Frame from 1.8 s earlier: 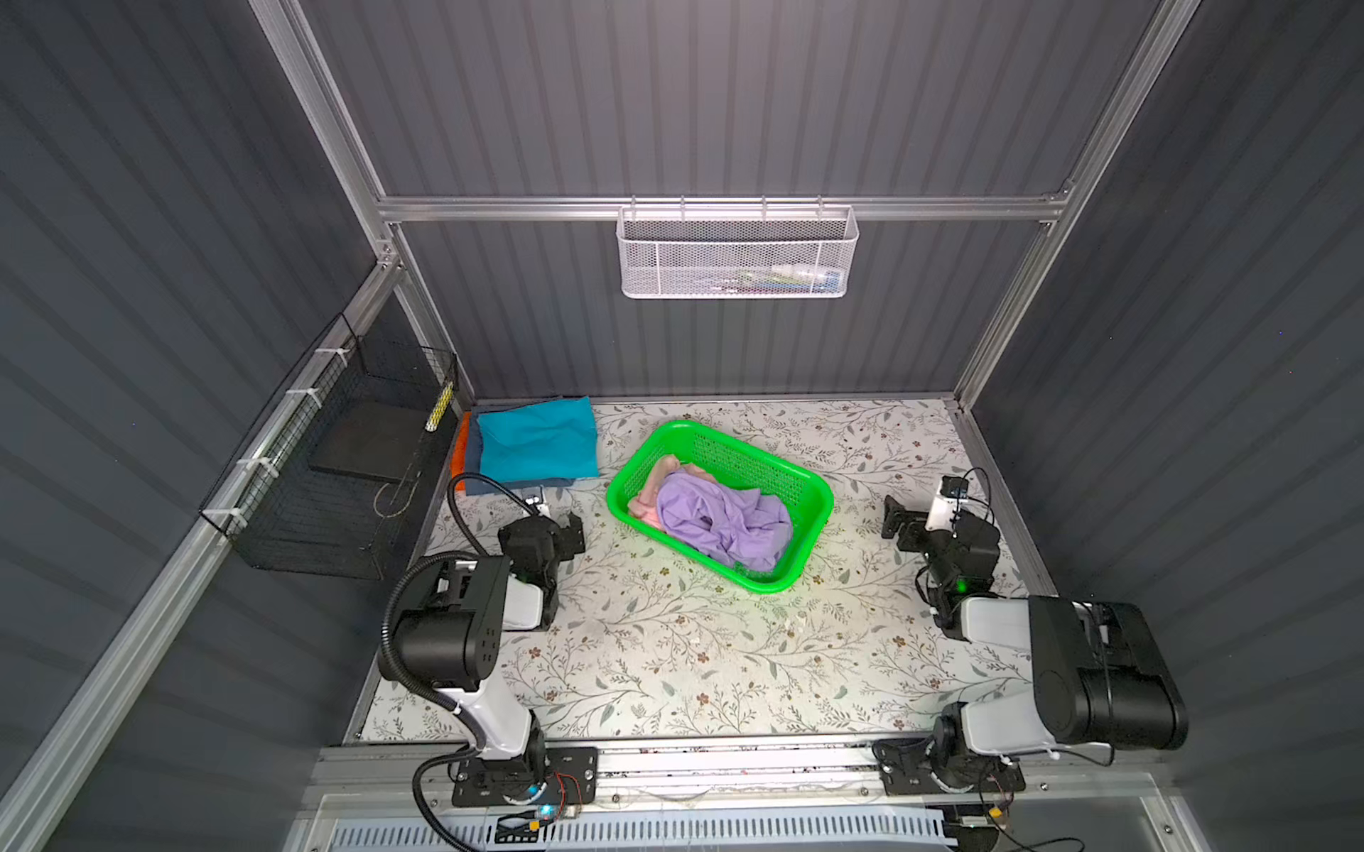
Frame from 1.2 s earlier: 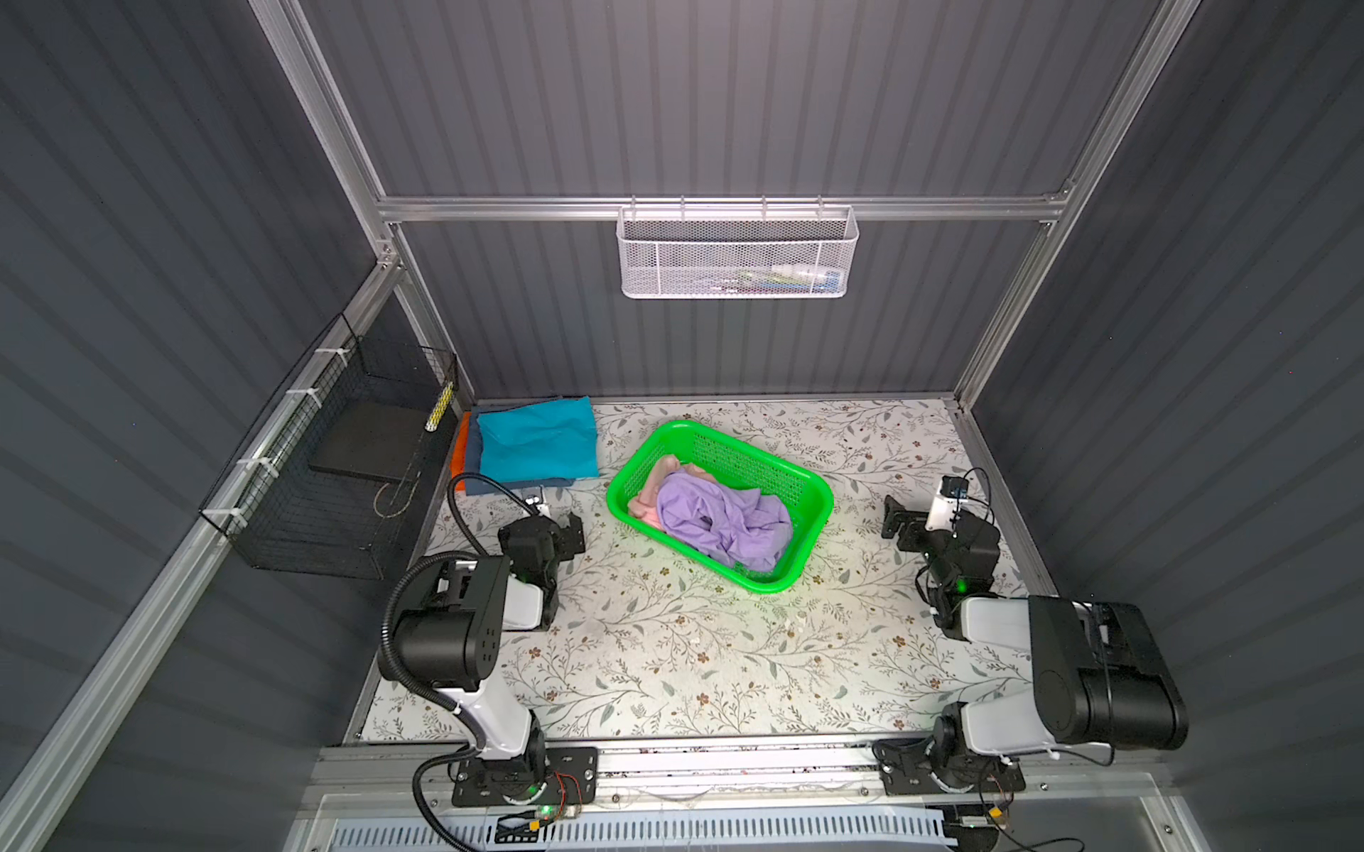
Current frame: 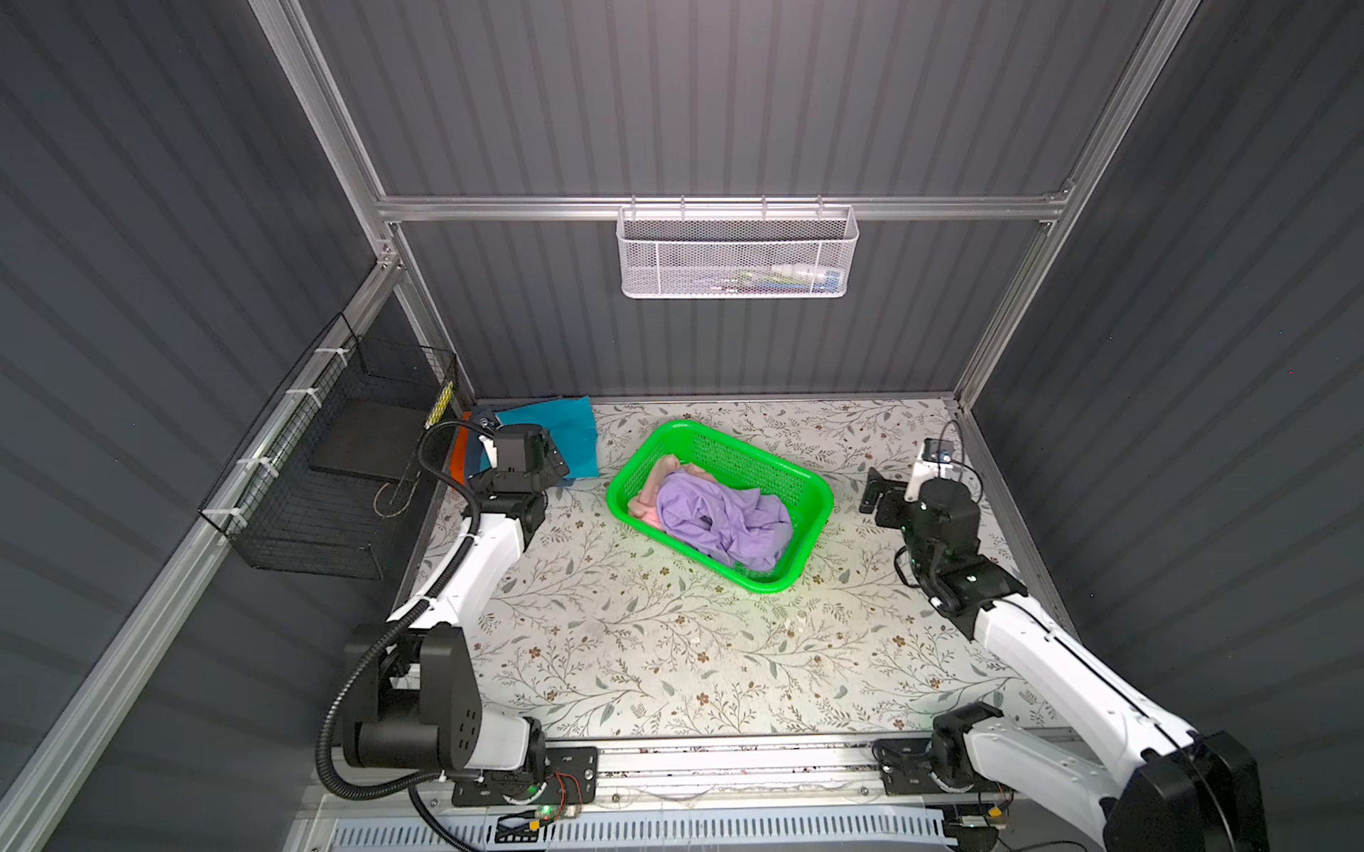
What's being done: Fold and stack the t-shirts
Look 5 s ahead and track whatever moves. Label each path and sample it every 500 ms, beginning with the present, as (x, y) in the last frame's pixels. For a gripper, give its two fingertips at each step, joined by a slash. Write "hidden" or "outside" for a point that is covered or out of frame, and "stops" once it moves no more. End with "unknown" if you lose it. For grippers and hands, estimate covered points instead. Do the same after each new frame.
green plastic basket: (720, 505) (724, 505) (772, 505) (834, 503) (846, 503) (848, 503) (848, 503) (848, 503) (880, 480) (925, 449) (946, 432)
purple printed t-shirt: (725, 520) (723, 520) (752, 515) (813, 512) (828, 501) (778, 475) (694, 531) (688, 618) stops
pink t-shirt: (674, 496) (677, 495) (728, 484) (812, 478) (817, 482) (812, 490) (816, 496) (818, 490) (854, 469) (900, 444) (918, 427)
robot's left gripper: (492, 477)/(541, 451) (565, 496)/(593, 480) (670, 514)/(693, 505) (759, 471)/(780, 465) (705, 431)/(735, 428) (622, 427)/(678, 420) (593, 427)/(654, 418) (628, 445)/(683, 441) (642, 446)/(696, 444) (633, 446)/(688, 445) (631, 458)/(685, 455)
robot's right gripper: (870, 471)/(928, 478) (766, 528)/(794, 516) (770, 549)/(798, 538) (814, 534)/(859, 529) (814, 474)/(818, 474) (795, 372)/(796, 372) (728, 440)/(743, 432) (764, 527)/(806, 513) (805, 511)/(812, 510) (865, 468)/(871, 467) (884, 444)/(890, 443)

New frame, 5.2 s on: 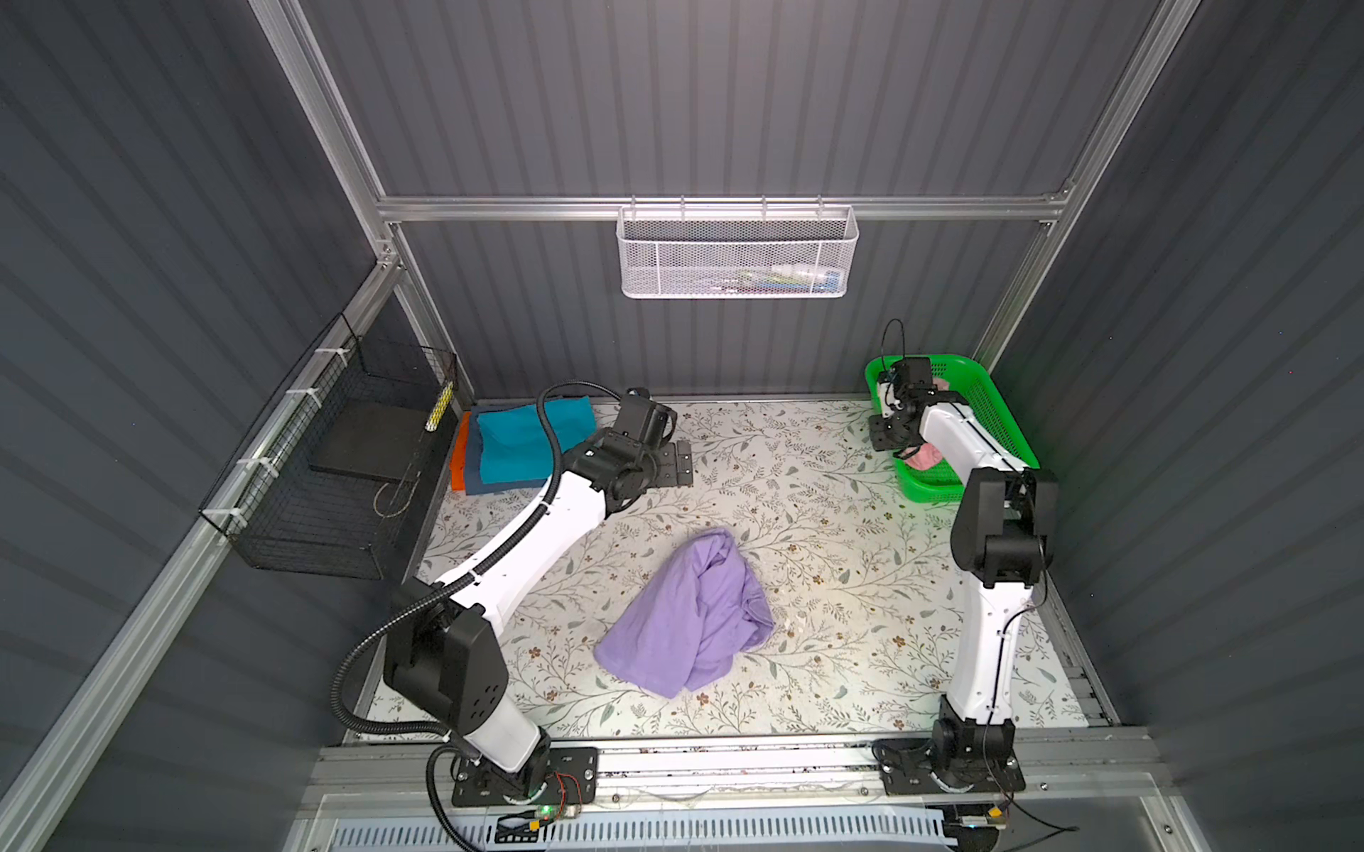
purple printed t-shirt: (688, 618) (688, 618) (690, 616) (708, 575) (776, 439) (776, 488) (797, 528) (801, 526) (786, 505) (783, 491) (795, 498)
robot's left gripper: (630, 463)/(684, 460) (656, 544)/(708, 551) (683, 592)/(683, 592) (707, 517)/(708, 517) (684, 430)/(687, 430) (637, 426)/(640, 426) (650, 457)/(700, 465) (751, 522)/(797, 551) (793, 551)/(838, 588) (813, 563)/(842, 589) (846, 553)/(846, 553)
robot's right gripper: (873, 440)/(893, 437) (843, 441)/(878, 439) (755, 616)/(786, 608) (738, 551)/(738, 551) (902, 426)/(903, 426) (935, 413)/(935, 413) (875, 435)/(875, 435) (841, 406)/(842, 407) (813, 396)/(814, 396) (804, 391)/(805, 391) (784, 367)/(801, 371)

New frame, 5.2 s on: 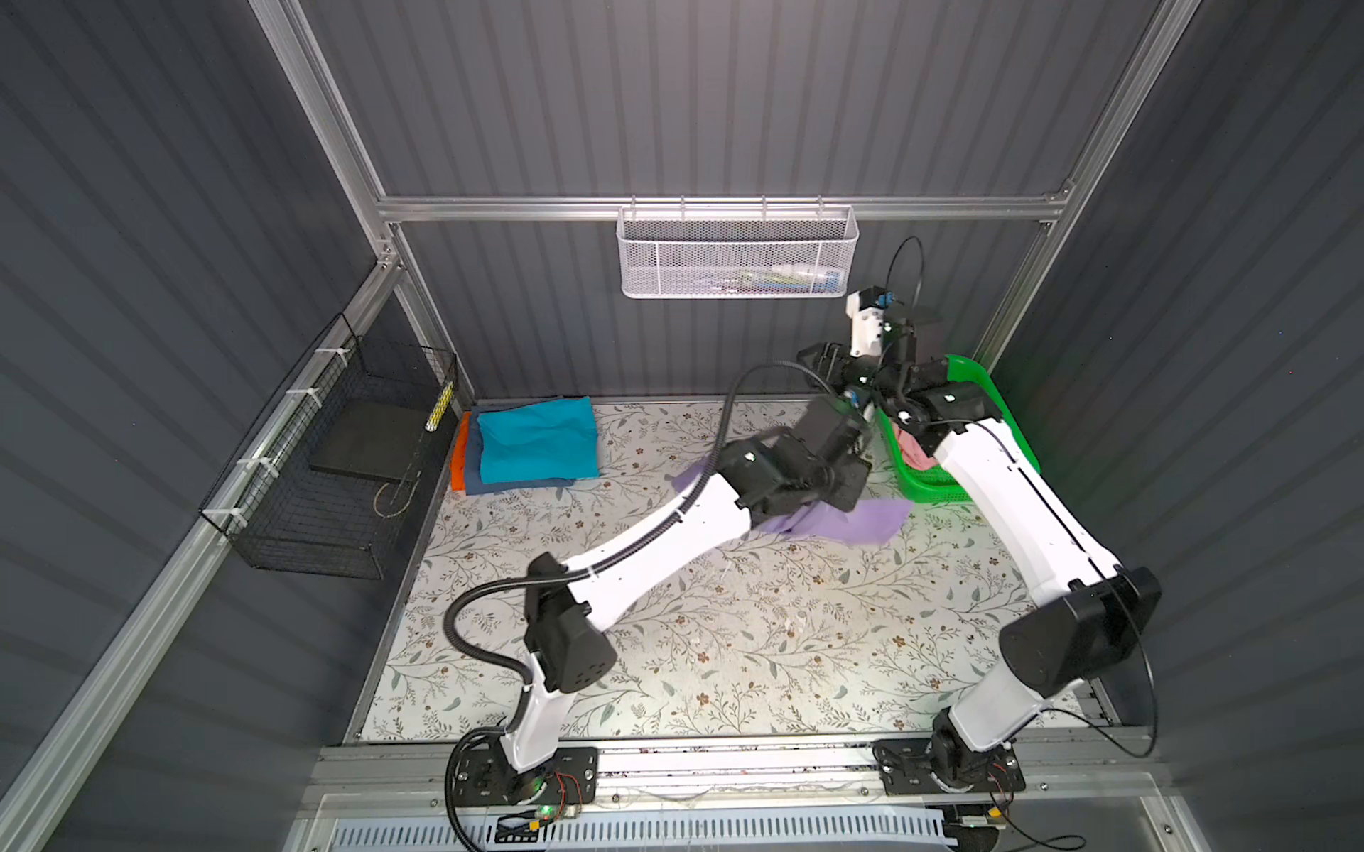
purple printed t-shirt: (801, 503) (782, 490) (756, 474) (722, 476) (727, 471) (720, 466) (726, 457) (740, 433) (727, 504) (708, 558) (705, 562)
robot's left gripper: (848, 467)/(849, 467) (824, 391)/(825, 391) (780, 349)/(781, 349) (752, 346)/(753, 346) (727, 334)/(728, 334) (725, 333)/(726, 333) (670, 319)/(671, 320) (622, 303)/(623, 303) (611, 534)/(612, 534) (576, 583)/(603, 575) (618, 536)/(640, 528)
robot's right gripper: (797, 357)/(824, 362) (879, 456)/(917, 457) (761, 573)/(796, 557) (719, 496)/(720, 495) (726, 568)/(753, 550) (706, 547)/(715, 540) (795, 469)/(796, 469) (846, 328)/(847, 328) (835, 577)/(837, 577) (858, 564)/(863, 565) (799, 571)/(824, 574)

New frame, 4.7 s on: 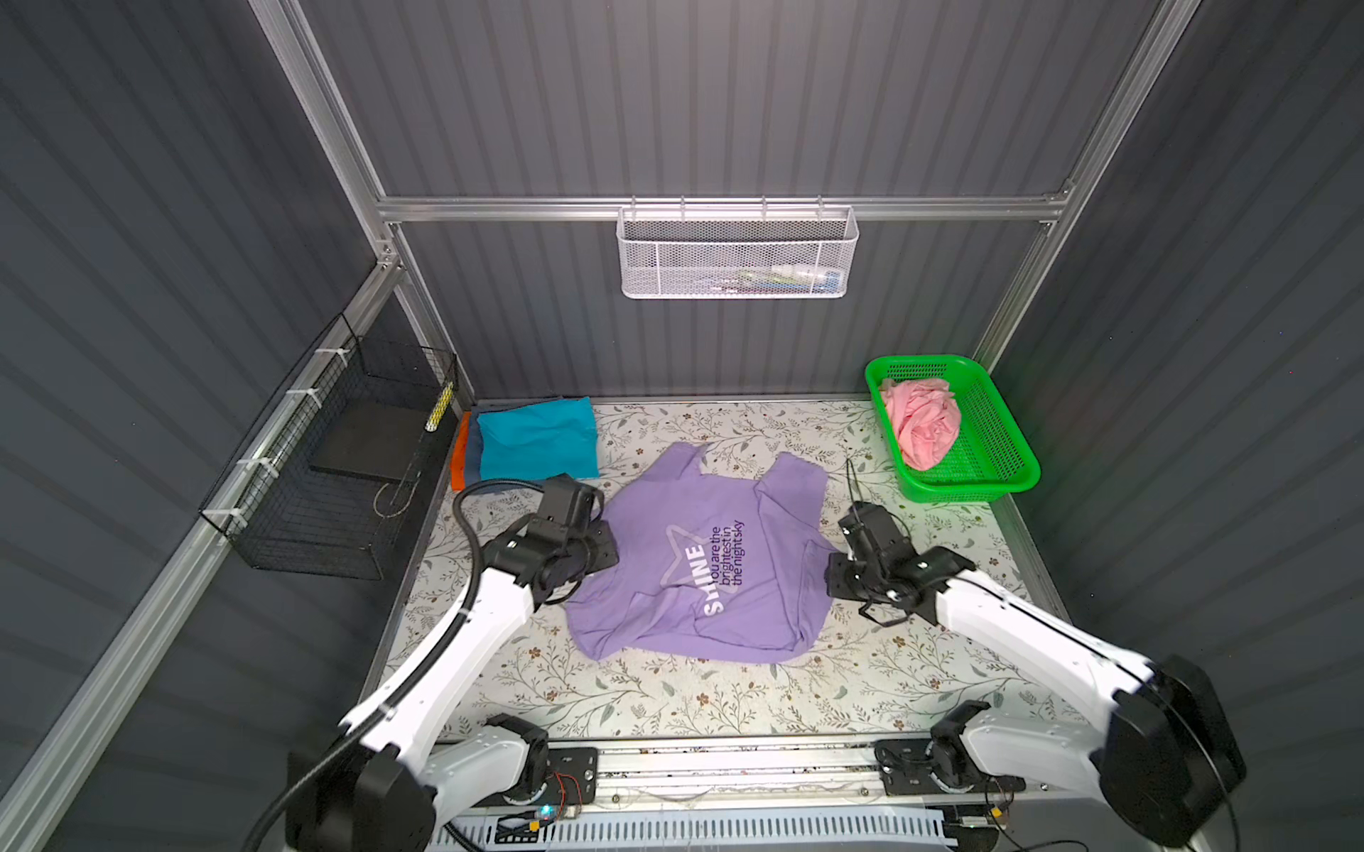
purple printed t-shirt: (705, 562) (705, 562) (705, 562) (705, 561) (704, 559) (705, 558) (723, 558) (733, 560) (733, 569) stops
robot's left gripper: (592, 552)/(613, 544) (628, 520)/(649, 514) (640, 518)/(651, 514) (642, 514)/(648, 512) (644, 513)/(649, 512) (647, 508)/(649, 507) (645, 509)/(646, 508) (636, 522)/(637, 522) (623, 537)/(624, 536) (621, 535)/(624, 534) (641, 528)/(652, 526)
robot's right gripper: (826, 575)/(844, 577) (790, 561)/(809, 563) (833, 560)/(834, 560) (846, 584)/(863, 590) (794, 545)/(818, 554) (838, 541)/(839, 541) (906, 604)/(921, 614) (885, 588)/(885, 588) (848, 547)/(852, 548) (862, 525)/(867, 527) (889, 578)/(907, 584)

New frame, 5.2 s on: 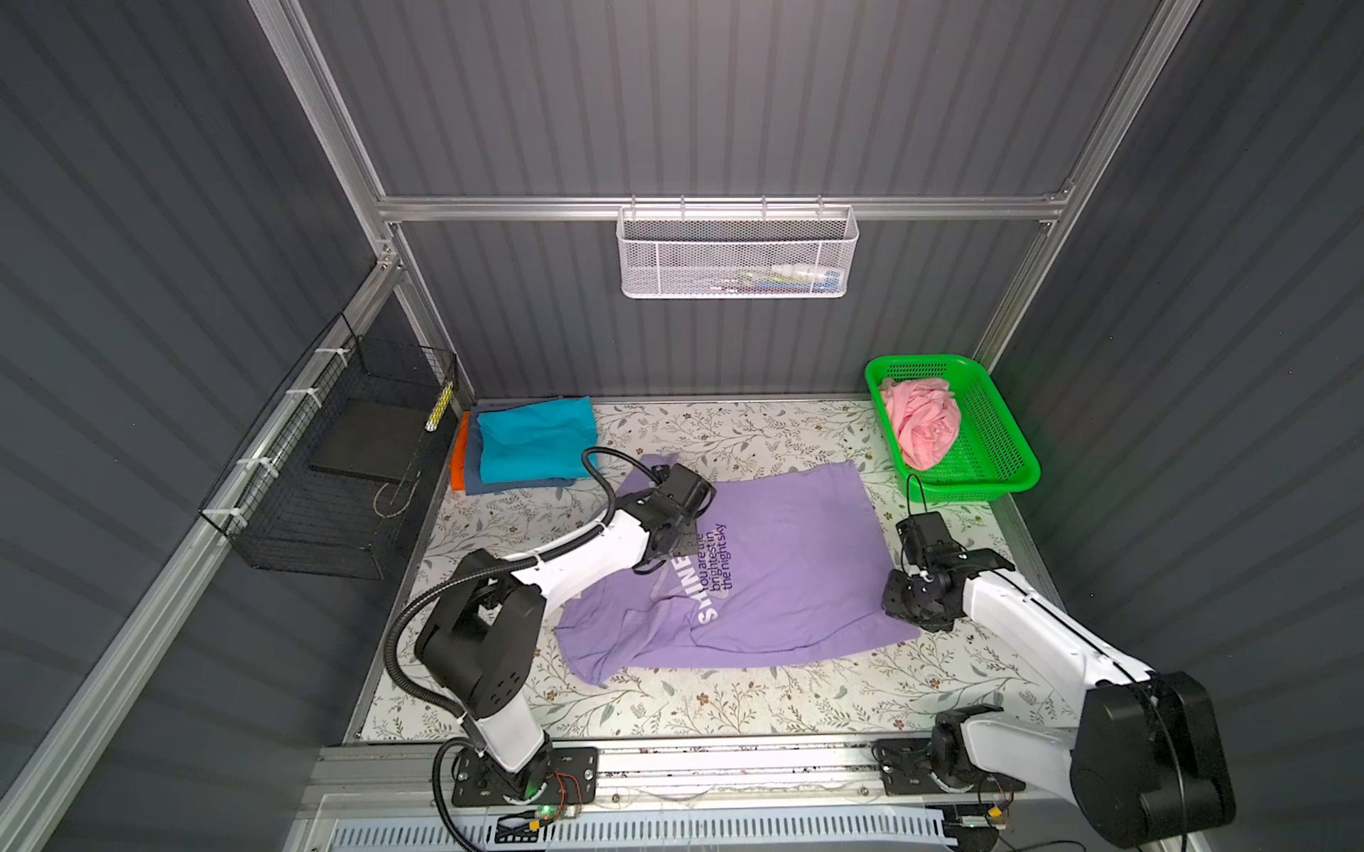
robot's left gripper: (666, 539)/(676, 538) (701, 554)/(711, 554) (717, 542)/(724, 542) (718, 532)/(724, 532) (696, 536)/(705, 534) (683, 535)/(700, 532) (626, 543)/(649, 536) (607, 546)/(633, 537) (620, 504)/(644, 495) (633, 465)/(655, 460) (629, 452)/(651, 451)
robot's right gripper: (892, 608)/(911, 615) (886, 608)/(899, 613) (910, 601)/(913, 602) (919, 631)/(920, 632) (912, 635)/(928, 649) (900, 559)/(901, 560) (848, 529)/(862, 535) (853, 506)/(862, 510) (857, 484)/(857, 485) (854, 444)/(870, 449) (813, 444)/(824, 446)

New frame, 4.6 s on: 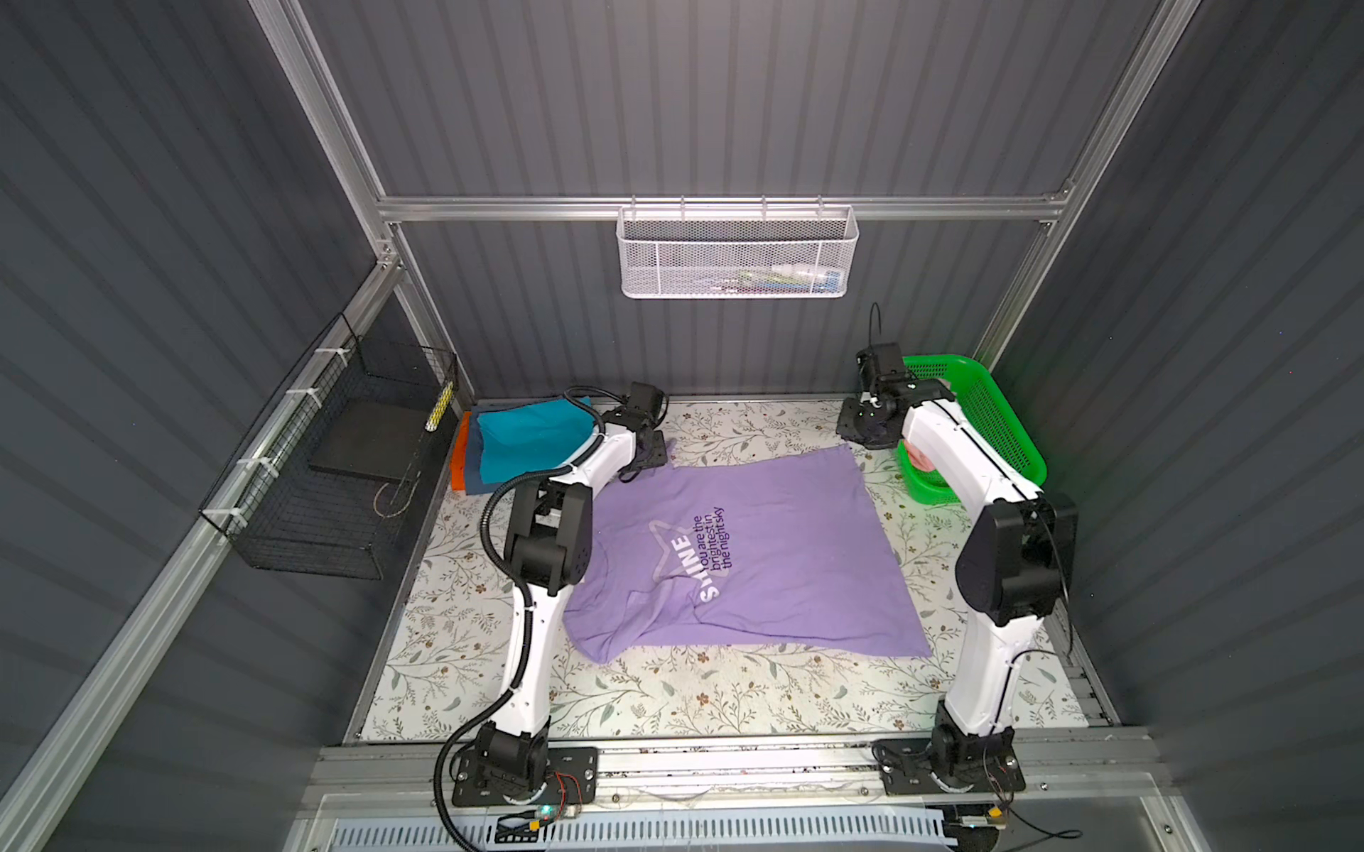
robot's left gripper: (634, 460)/(653, 457) (634, 452)/(647, 452) (617, 437)/(617, 437) (594, 440)/(622, 446) (603, 473)/(638, 472) (657, 531)/(691, 529) (685, 534)/(721, 533) (622, 457)/(636, 454) (619, 479)/(636, 475) (604, 458)/(630, 453) (617, 465)/(635, 461)
robot's right gripper: (846, 431)/(859, 435) (810, 446)/(821, 448) (793, 449)/(804, 452) (789, 457)/(802, 460) (795, 497)/(819, 497) (835, 526)/(861, 527) (841, 517)/(869, 519) (804, 495)/(829, 495) (799, 498)/(824, 499) (793, 495)/(817, 497) (768, 510)/(772, 509)

